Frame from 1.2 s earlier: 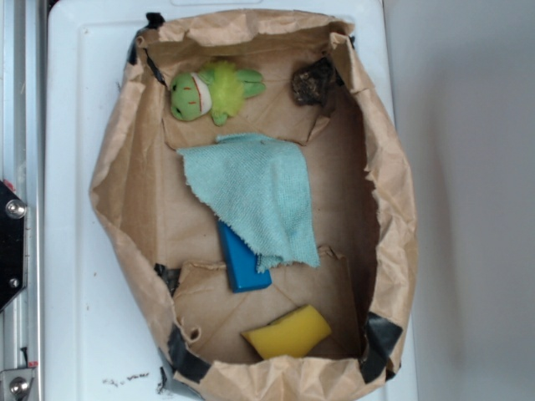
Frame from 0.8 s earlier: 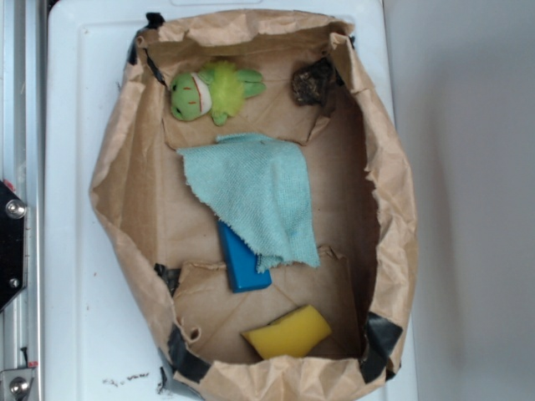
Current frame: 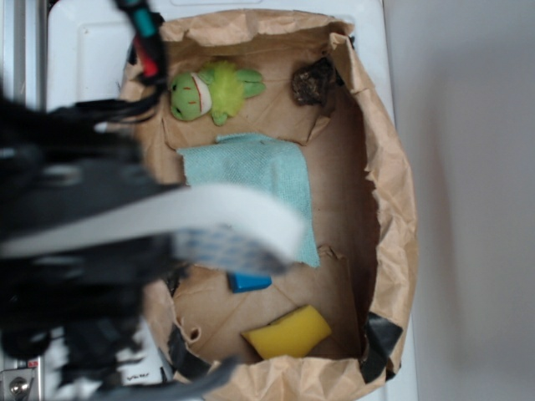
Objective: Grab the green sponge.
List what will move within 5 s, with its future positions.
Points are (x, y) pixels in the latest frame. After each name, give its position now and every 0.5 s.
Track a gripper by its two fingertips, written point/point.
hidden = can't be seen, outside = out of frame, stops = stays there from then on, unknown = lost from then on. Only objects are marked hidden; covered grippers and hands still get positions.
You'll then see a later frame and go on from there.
yellow sponge: (288, 335) (288, 335) (288, 335) (288, 335) (288, 335) (288, 335) (288, 335) (288, 337) (289, 348) (293, 356) (299, 348)
black robot gripper: (104, 309)/(109, 234) (257, 297)/(262, 210) (270, 318)/(277, 237) (276, 336)/(287, 259) (255, 334)/(280, 261) (259, 302)/(295, 236) (262, 296)/(308, 239) (245, 315)/(306, 267) (253, 345)/(318, 303) (265, 363)/(329, 324) (274, 355)/(333, 322)

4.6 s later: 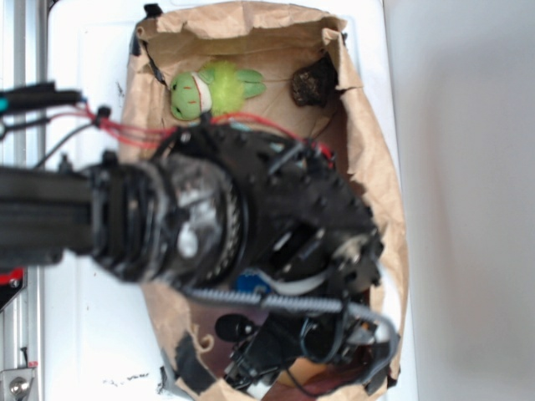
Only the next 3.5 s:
yellow sponge: (294, 357) (300, 346) (305, 335) (305, 328) (301, 309) (300, 280) hidden hidden
black robot gripper: (268, 366)/(330, 327) (276, 352)/(334, 321) (284, 341)/(330, 320) (285, 334)/(325, 318) (280, 316)/(321, 300) (277, 278)/(321, 262) (269, 234)/(316, 217) (277, 231)/(324, 214)

